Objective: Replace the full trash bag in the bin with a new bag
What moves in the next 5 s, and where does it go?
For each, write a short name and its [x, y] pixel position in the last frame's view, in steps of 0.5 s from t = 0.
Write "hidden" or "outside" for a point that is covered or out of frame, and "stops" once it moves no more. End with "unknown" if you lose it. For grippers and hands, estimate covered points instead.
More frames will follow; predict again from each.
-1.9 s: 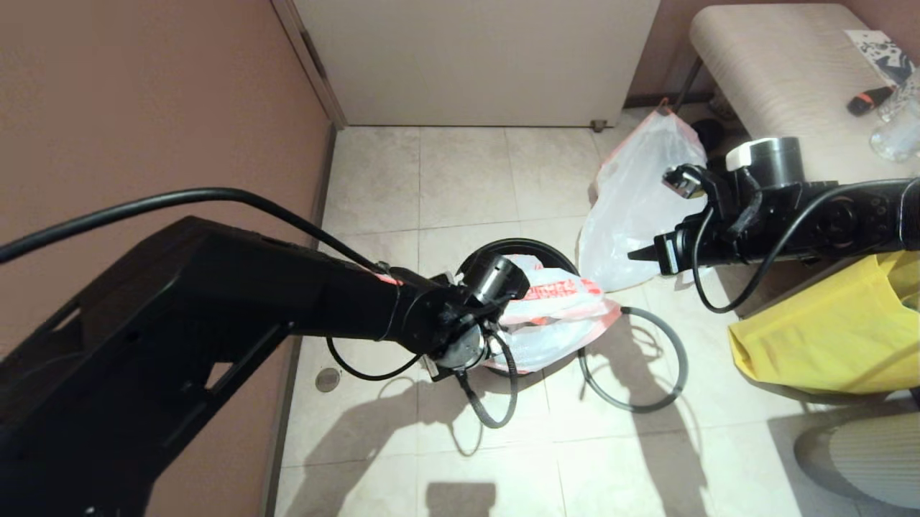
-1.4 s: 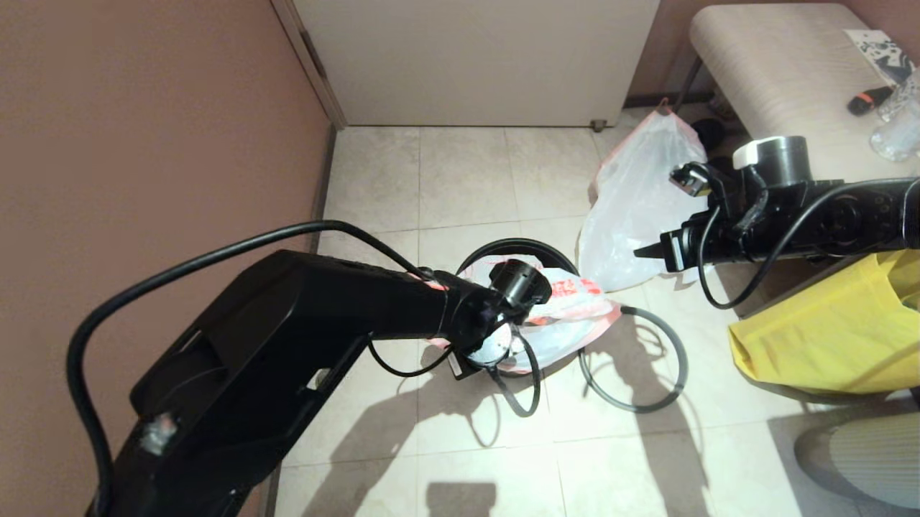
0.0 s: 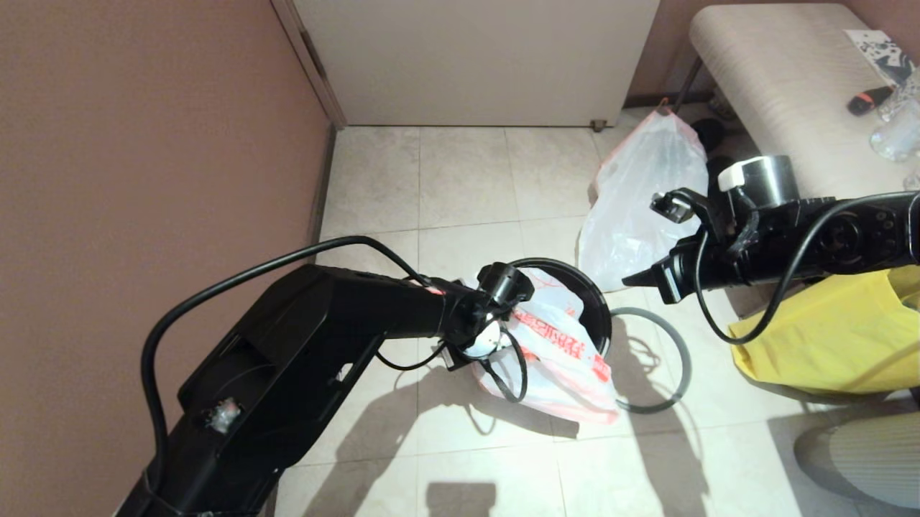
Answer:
white drawstring trash bag with red print: [536, 348] [535, 335] [535, 339] [535, 333] [532, 325] [535, 327] [536, 321] [537, 314] [537, 309] [535, 303] [538, 300]
black round trash bin: [538, 327] [530, 323] [529, 326] [529, 324] [522, 323] [516, 331] [515, 329] stops
robot's left gripper: [471, 343] [466, 330] [463, 339] [461, 332] [461, 326] [463, 330] [463, 320] [466, 316] [465, 309] stops
robot's right gripper: [639, 276] [644, 314] [625, 332] [653, 344] [643, 368] [638, 360] [629, 339] [604, 303] [598, 300] [592, 298] [597, 264]

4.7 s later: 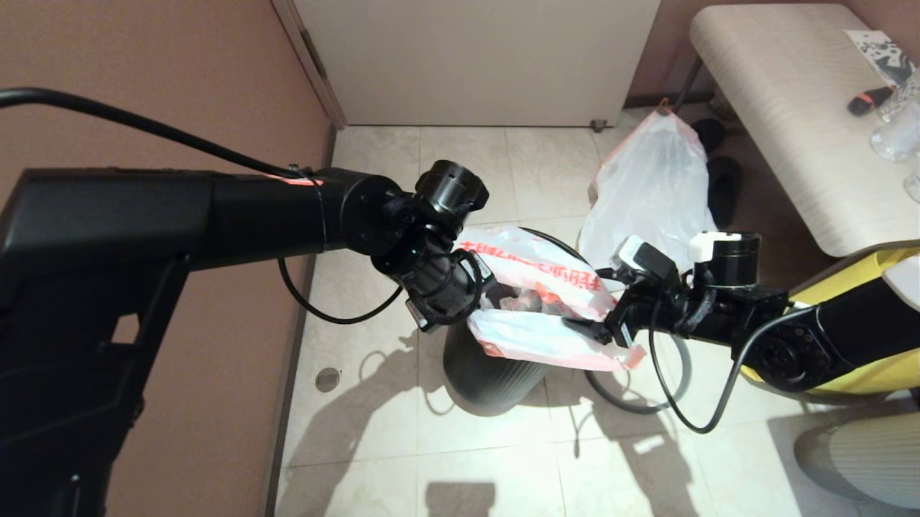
white drawstring trash bag with red print: [535, 302] [539, 299] [536, 304] [529, 311] [521, 318] [515, 332] [515, 343] [515, 353] [514, 341] [513, 334] [510, 356]
black round trash bin: [513, 319] [516, 324] [515, 326] [512, 325] [508, 325] [502, 330] [498, 334] [494, 337] [492, 332] [490, 330] [492, 343]
robot's left gripper: [465, 302] [467, 306] [465, 323] [462, 315] [454, 326] [446, 351] [439, 371] [437, 359] [439, 338] [449, 336] [412, 345]
robot's right gripper: [594, 294] [596, 260] [597, 254] [590, 268] [580, 287] [580, 292] [577, 302] [575, 331] [572, 318] [574, 316] [580, 313]

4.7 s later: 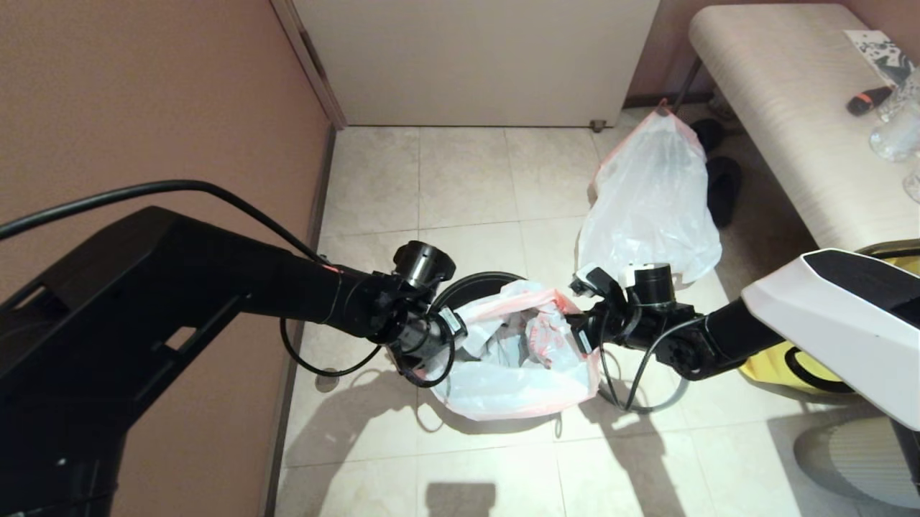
white drawstring trash bag with red print: [510, 355] [510, 356] [509, 356] [509, 356] [509, 356] [507, 356] [507, 356] [504, 355] [499, 353] [495, 352] [492, 353]
robot's left gripper: [435, 343] [409, 342] [399, 340] [406, 335] [430, 331] [456, 326] [480, 315] [459, 296] [453, 284] [444, 280] [438, 280]
robot's right gripper: [576, 315] [581, 311] [581, 315] [595, 312] [603, 299] [599, 298] [600, 297] [599, 298] [588, 322] [583, 353] [574, 366]

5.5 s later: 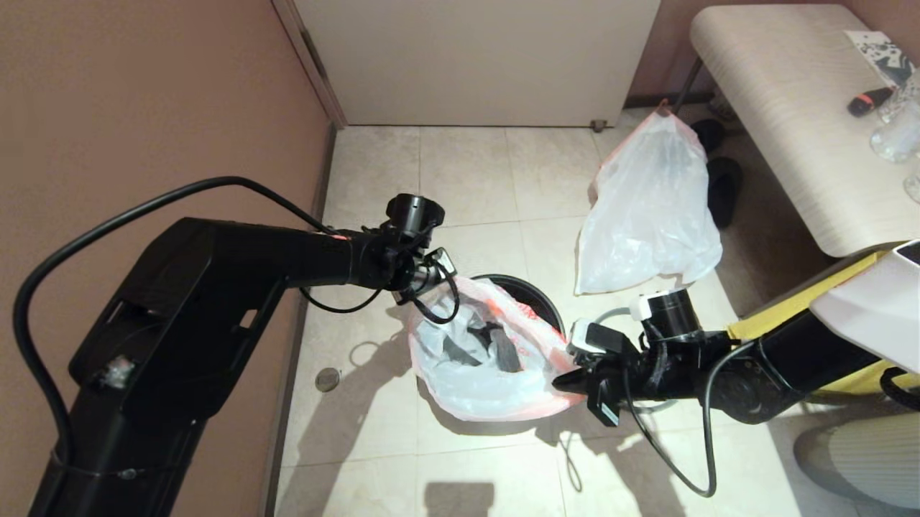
robot's left gripper: [430, 278] [421, 274] [417, 287] [427, 304] [418, 301] [417, 314] [410, 306] [414, 289] [424, 268] [433, 274] [445, 279]
robot's right gripper: [569, 379] [579, 364] [579, 368] [575, 380] [574, 389] [570, 403] [575, 387] [587, 360] [587, 336] [580, 322] [568, 324]

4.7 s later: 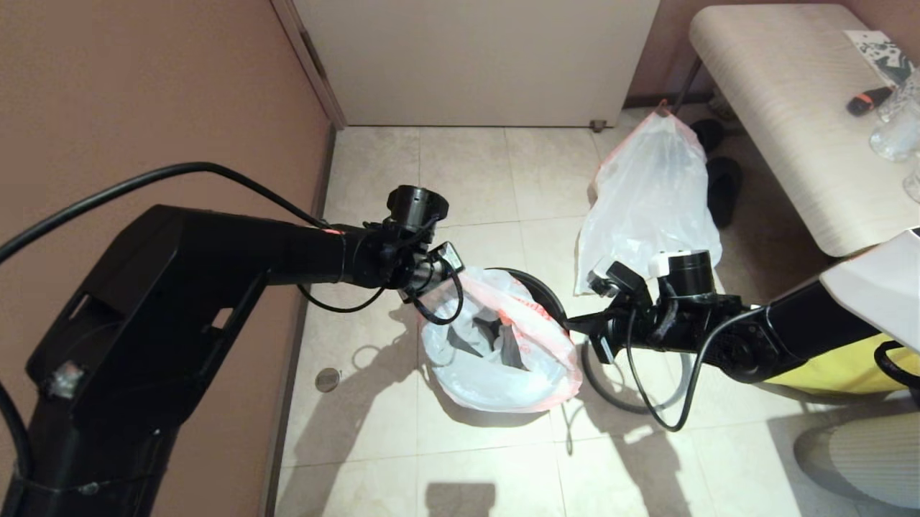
robot's left gripper: [436, 274] [455, 286] [482, 293] [478, 313] [482, 291] [483, 273] [484, 262] [483, 254] [479, 245] [476, 253] [474, 260]
robot's right gripper: [580, 321] [561, 323] [560, 316] [561, 318] [566, 326] [575, 349] [567, 364] [540, 340] [538, 313] [560, 297] [564, 288]

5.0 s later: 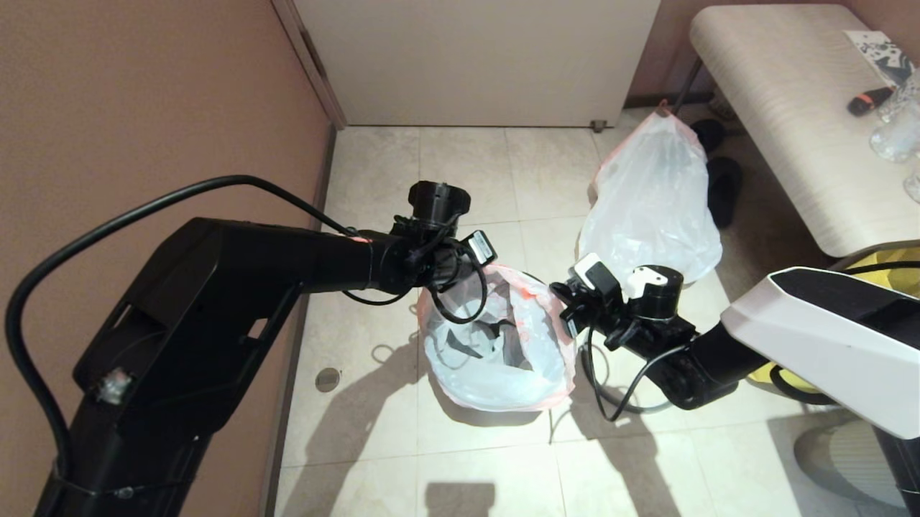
robot's left gripper: [474, 260] [450, 263] [425, 267] [434, 283] [431, 278] [436, 271] [435, 255] [423, 241] [420, 229] stops
robot's right gripper: [564, 288] [557, 324] [554, 327] [554, 333] [551, 339] [558, 321] [529, 322] [531, 326] [540, 327] [553, 300] [567, 274]

